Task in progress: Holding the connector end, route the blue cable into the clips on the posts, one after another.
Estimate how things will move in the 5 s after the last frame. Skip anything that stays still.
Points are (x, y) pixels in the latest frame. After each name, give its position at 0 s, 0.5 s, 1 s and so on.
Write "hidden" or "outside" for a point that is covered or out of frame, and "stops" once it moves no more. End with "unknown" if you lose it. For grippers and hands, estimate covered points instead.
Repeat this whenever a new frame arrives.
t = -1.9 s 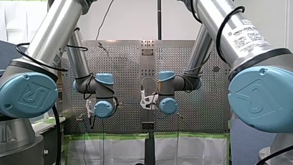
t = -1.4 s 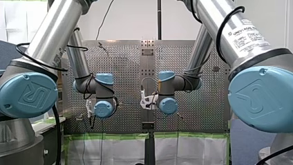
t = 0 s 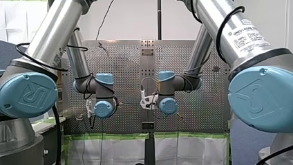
blue cable: (102, 128) (102, 128) (102, 128) (102, 128) (102, 128) (102, 128) (102, 127) (101, 126) (101, 124) (100, 120) (100, 117)
robot's left gripper: (115, 101) (115, 101) (115, 101) (115, 101) (115, 100) (115, 100) (115, 99) (114, 98) (116, 102) (113, 93) (111, 79)
robot's right gripper: (156, 98) (156, 98) (156, 98) (156, 98) (156, 98) (156, 108) (156, 109) (156, 109) (155, 107) (148, 88) (146, 66)

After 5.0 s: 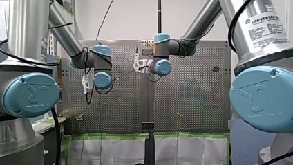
blue cable: (100, 117) (97, 109) (97, 107) (94, 104) (88, 101) (86, 100) (87, 100) (86, 101) (84, 101) stops
robot's left gripper: (111, 79) (108, 61) (107, 54) (101, 49) (94, 41) (94, 39) (94, 41) (94, 43) (93, 42) (93, 45) (93, 46)
robot's right gripper: (146, 66) (144, 62) (140, 55) (136, 46) (131, 42) (129, 42) (130, 40) (129, 42) (130, 44) (132, 44) (133, 46)

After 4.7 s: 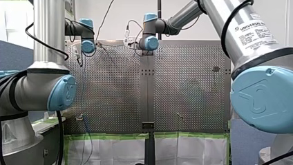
blue cable: (84, 102) (86, 103) (84, 104) (86, 104) (87, 104) (88, 103) (89, 103) (91, 103) (93, 102) stops
robot's left gripper: (93, 44) (92, 47) (93, 51) (93, 52) (91, 49) (92, 52) (91, 51) (95, 46) (97, 43) (100, 41) (99, 41)
robot's right gripper: (133, 44) (135, 46) (138, 47) stops

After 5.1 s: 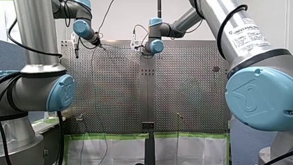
robot's left gripper: (99, 40) (99, 41) (100, 41) (100, 40) (104, 41) (110, 40) (110, 44) (112, 44) stops

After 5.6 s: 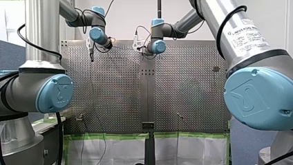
blue cable: (94, 98) (95, 98) (95, 97) (95, 96) (90, 93) (89, 91) (88, 88) (87, 86) (88, 83) (90, 81) (94, 80)
robot's left gripper: (111, 44) (112, 44) (112, 44) (114, 47) (119, 55) (122, 63) (127, 71) (132, 83) (137, 95) (139, 108) (142, 117)
robot's right gripper: (141, 49) (141, 49) (141, 49) (142, 50) (143, 57) (147, 74) (151, 83) (155, 92) (159, 99) (163, 109) (167, 112)

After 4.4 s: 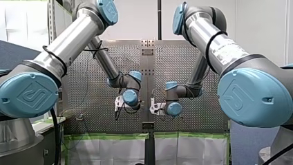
blue cable: (89, 81) (93, 80) (97, 80) (99, 81) (102, 81) (106, 81) (111, 81) (115, 81) (117, 82) (119, 83) (120, 84)
robot's left gripper: (138, 105) (142, 115) (145, 122) (149, 121) (150, 129) (158, 124) (163, 130) (168, 123) (169, 123) (172, 127) (174, 128)
robot's right gripper: (162, 108) (166, 112) (170, 121) (177, 129) (183, 131) (185, 128) (189, 121) (195, 121) (202, 124) (201, 124) (199, 122)

